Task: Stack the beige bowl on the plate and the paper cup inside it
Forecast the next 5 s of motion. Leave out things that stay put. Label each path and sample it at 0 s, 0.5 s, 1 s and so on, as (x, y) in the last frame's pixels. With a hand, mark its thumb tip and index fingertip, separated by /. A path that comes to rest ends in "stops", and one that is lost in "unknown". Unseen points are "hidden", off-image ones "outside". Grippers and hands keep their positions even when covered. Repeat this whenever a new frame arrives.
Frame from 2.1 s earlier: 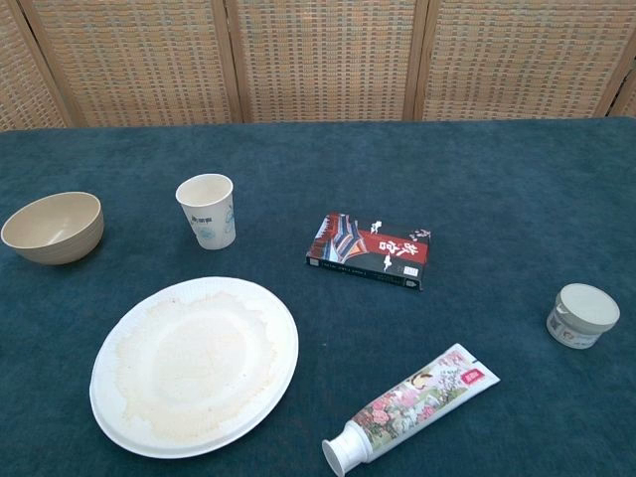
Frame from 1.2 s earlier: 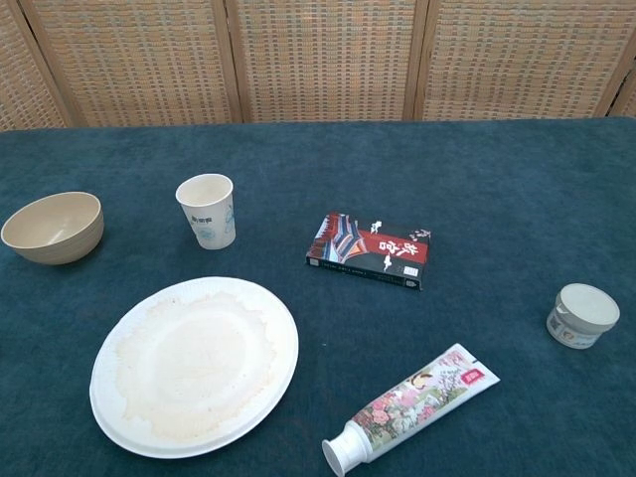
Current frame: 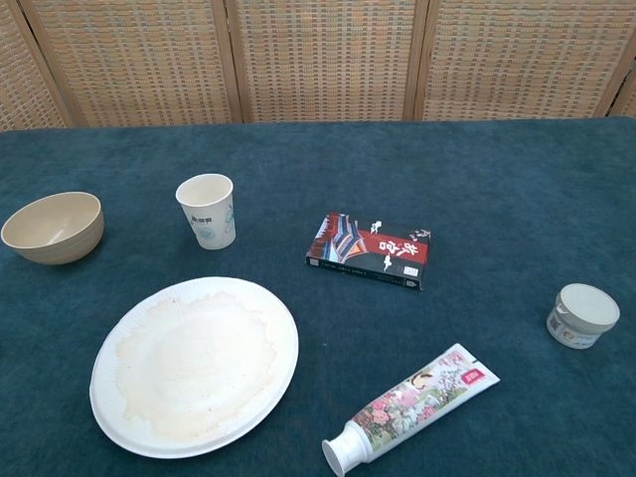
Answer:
beige bowl: (54, 228) (54, 228) (54, 228) (54, 228) (51, 227) (49, 217) (79, 179) (137, 188) (152, 240) (164, 280) (179, 315)
five-fingered robot hand: outside outside outside (12, 261)/(26, 231) (24, 256)/(27, 241) (22, 233)/(24, 219) (45, 198)/(47, 182) (98, 215)/(99, 197) (105, 265)/(107, 249) (115, 306)/(118, 291) (132, 341)/(137, 326)

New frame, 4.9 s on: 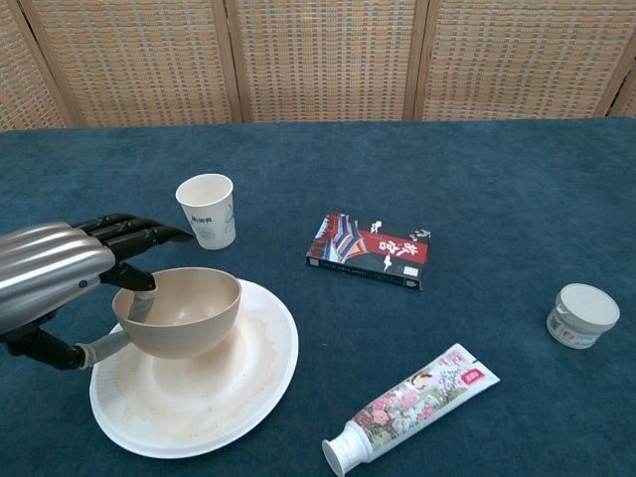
beige bowl: (178, 312) (185, 324) (187, 325) (182, 326) stops
white paper cup: (207, 211) (207, 211) (207, 211) (207, 211) (207, 211) (207, 211) (207, 211) (208, 209) (207, 209) (186, 213) (201, 154)
five-fingered robot hand: (130, 336)/(134, 322) (138, 360)/(147, 343) (127, 347)/(164, 293) (104, 249)/(143, 189) (118, 213)/(150, 164) (151, 216)/(176, 177) (178, 221)/(196, 190) (194, 218)/(202, 203) (185, 200)/(189, 194) (168, 205)/(171, 198) (175, 149)/(179, 140)

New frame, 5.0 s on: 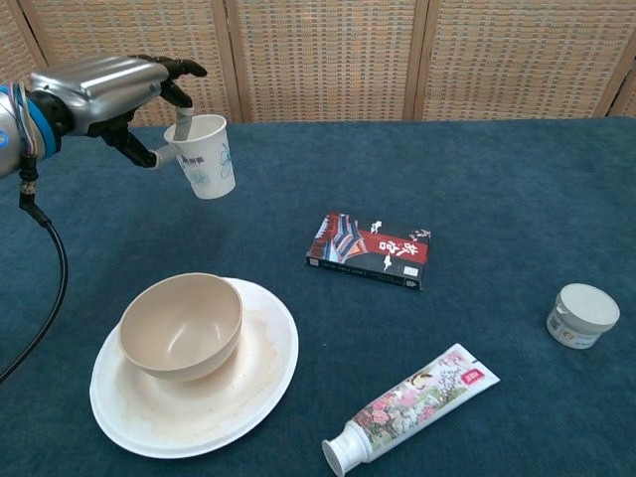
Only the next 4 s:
white paper cup: (202, 155) (195, 141) (172, 192) (168, 234) (167, 266) (172, 301) (176, 316) stops
five-fingered robot hand: (176, 150)/(180, 141) (155, 134)/(159, 123) (127, 185)/(131, 175) (124, 227)/(128, 218) (124, 260)/(128, 253) (128, 299)/(157, 271) (121, 278)/(170, 218) outside outside

